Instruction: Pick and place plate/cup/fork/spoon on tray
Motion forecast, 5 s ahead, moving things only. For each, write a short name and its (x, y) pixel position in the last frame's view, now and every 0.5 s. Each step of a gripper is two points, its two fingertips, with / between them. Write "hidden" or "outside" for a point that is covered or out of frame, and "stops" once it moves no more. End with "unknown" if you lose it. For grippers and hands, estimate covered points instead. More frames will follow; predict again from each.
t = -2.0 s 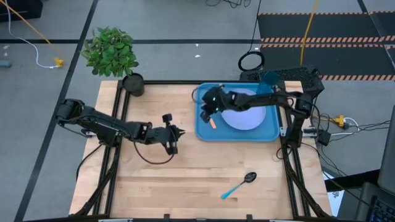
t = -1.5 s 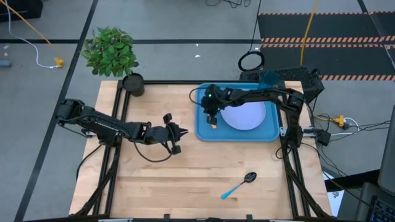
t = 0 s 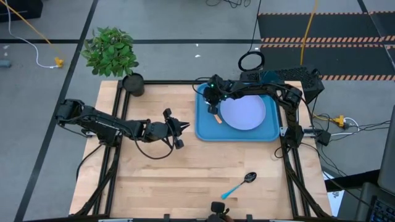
robot's right gripper: (206, 100)/(206, 100) (209, 102)/(209, 102) (212, 102)/(212, 102) (213, 99)/(213, 98) (214, 100)/(214, 100) (213, 101)/(213, 101) (214, 102)/(214, 102) (215, 103)/(215, 103) (213, 101)/(214, 101) stops

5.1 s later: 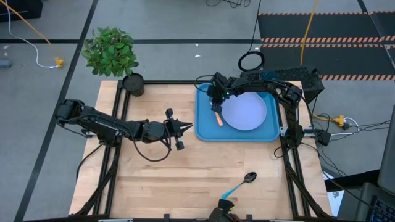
robot's left gripper: (192, 123)/(193, 125) (192, 123)/(193, 125) (192, 124)/(193, 125) (192, 124)/(193, 125) (192, 124)/(193, 125) (192, 124)/(193, 125) (192, 124)/(193, 125) (192, 123)/(193, 125) (195, 133)/(195, 134) (192, 152)/(192, 153) (189, 156)/(189, 157)
robot's right gripper: (212, 101)/(212, 101) (214, 101)/(214, 101) (214, 101)/(214, 101) (214, 101)/(214, 101) (214, 101)/(214, 101) (214, 100)/(214, 100) (213, 100)/(213, 100) (212, 105)/(212, 105) (228, 143)/(228, 142) (238, 177)/(237, 171) (243, 189)/(241, 183)

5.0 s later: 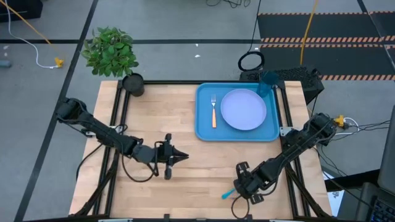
spoon with blue handle: (240, 184) (239, 185) (240, 186) (229, 158) (223, 137) (219, 129) (218, 125) (217, 120) (216, 116) (211, 119) (209, 122)
robot's left gripper: (189, 156)/(189, 157) (197, 168)/(197, 170) (211, 172)/(211, 174) (215, 157)/(216, 162) (211, 139)/(214, 147) (209, 131)/(212, 137) (207, 130)/(207, 130) (203, 131)/(203, 132) (208, 122)/(208, 122) (206, 127)/(207, 127) (207, 129)/(207, 129)
robot's right gripper: (243, 189)/(241, 183) (243, 182)/(243, 182) (242, 181)/(242, 180) (231, 155)/(231, 155) (225, 132)/(225, 132) (221, 125)/(221, 125) (219, 123)/(219, 123) (212, 130)/(213, 124) (209, 145)/(211, 137) (206, 139)/(208, 131) (208, 132)/(209, 125)

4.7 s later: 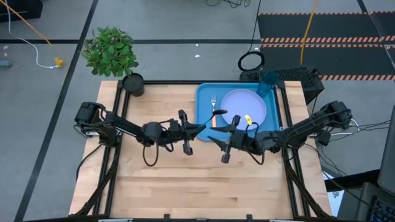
spoon with blue handle: (209, 120) (210, 123) (210, 125) (206, 129) (202, 132) (190, 131) (181, 128) (182, 127) stops
robot's left gripper: (206, 126)/(206, 126) (207, 130)/(207, 130) (208, 130)/(208, 131) (208, 130)/(209, 133) (208, 133)/(208, 133) (196, 125)/(196, 126) (179, 122)/(181, 126) (182, 123)/(182, 127) (182, 122)/(181, 125) (184, 121)/(181, 126) (181, 125)/(181, 126)
robot's right gripper: (208, 134)/(211, 126) (209, 128)/(209, 125) (208, 127)/(209, 126) (208, 124)/(208, 124) (210, 125)/(210, 125) (216, 126)/(216, 126) (216, 129)/(216, 129) (217, 131)/(217, 131) (217, 125)/(217, 125) (218, 123)/(218, 123) (224, 118)/(224, 118)

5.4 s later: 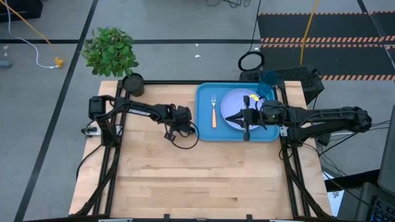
spoon with blue handle: (183, 125) (183, 126) (188, 125) (200, 120) (204, 114) (207, 109) (207, 107) (205, 107) (205, 109) stops
robot's left gripper: (181, 127)/(181, 128) (181, 129)/(181, 129) (186, 127)/(186, 128) (201, 120)/(201, 121) (204, 114)/(204, 114) (208, 105)/(208, 106) (212, 104)/(212, 104) (205, 100)/(206, 100) (205, 106)/(206, 106) stops
robot's right gripper: (226, 118)/(226, 118) (227, 119)/(227, 119) (227, 119)/(227, 119) (227, 118)/(227, 118) (227, 119)/(227, 119) (231, 113)/(231, 113) (239, 108)/(239, 108) (240, 109)/(240, 109) (242, 106)/(242, 106) (249, 104)/(249, 104) (249, 104)/(249, 104)

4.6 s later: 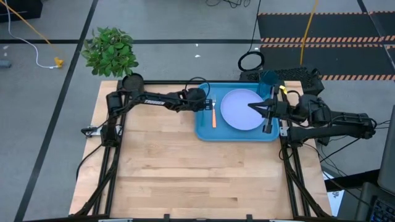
robot's left gripper: (203, 105)/(203, 105) (203, 105)/(203, 105) (202, 106)/(203, 106) (201, 105)/(204, 105) (212, 103)/(214, 104) (212, 108)/(213, 108) (211, 110)/(211, 110) (208, 108)/(208, 108) stops

